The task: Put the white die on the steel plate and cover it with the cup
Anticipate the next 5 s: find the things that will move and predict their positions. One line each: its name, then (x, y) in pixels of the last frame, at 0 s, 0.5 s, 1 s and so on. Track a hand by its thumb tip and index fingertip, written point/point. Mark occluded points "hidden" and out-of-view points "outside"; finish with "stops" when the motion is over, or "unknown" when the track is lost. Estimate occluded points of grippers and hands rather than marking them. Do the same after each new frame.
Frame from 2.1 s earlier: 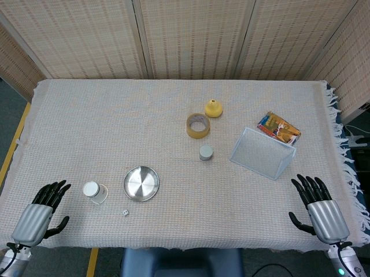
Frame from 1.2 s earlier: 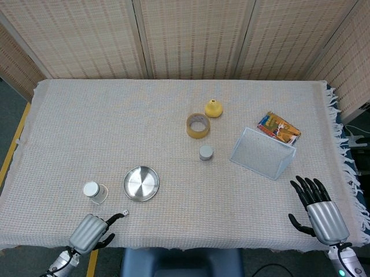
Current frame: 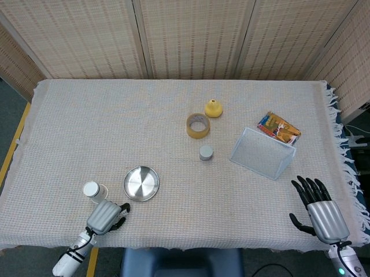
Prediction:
white die: (125, 213) (125, 212) (125, 212) (125, 207) (126, 198) (136, 189) (142, 188) stops
left robot hand: (125, 218)/(128, 211) (125, 217)/(129, 210) (125, 216)/(128, 209) (125, 211)/(128, 204) (126, 201)/(129, 194) (133, 192)/(137, 181) (132, 192)/(141, 173) (118, 194)/(127, 170) (91, 193)/(96, 164) (96, 197)/(105, 171) (96, 199)/(105, 171)

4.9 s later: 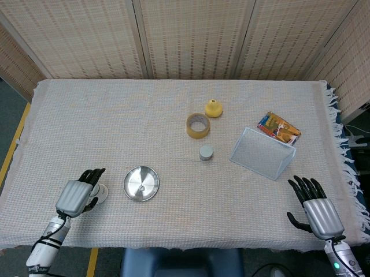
white die: (142, 188) (142, 188) (142, 188) (142, 188) hidden hidden hidden hidden hidden (134, 178) (134, 178)
white paper cup: (96, 192) (96, 192) (97, 193) (112, 188) (140, 187) (140, 184) (134, 175) (136, 182) (127, 176) (108, 179) (98, 185)
left robot hand: (97, 198)/(105, 169) (95, 202)/(105, 177) (96, 201)/(101, 185) (110, 195)/(114, 181) (139, 195)/(145, 181) (140, 192)/(146, 177) (134, 183)/(140, 168) (138, 191)/(145, 177) (128, 183)/(134, 169) (109, 186)/(113, 171) (99, 192)/(105, 167)

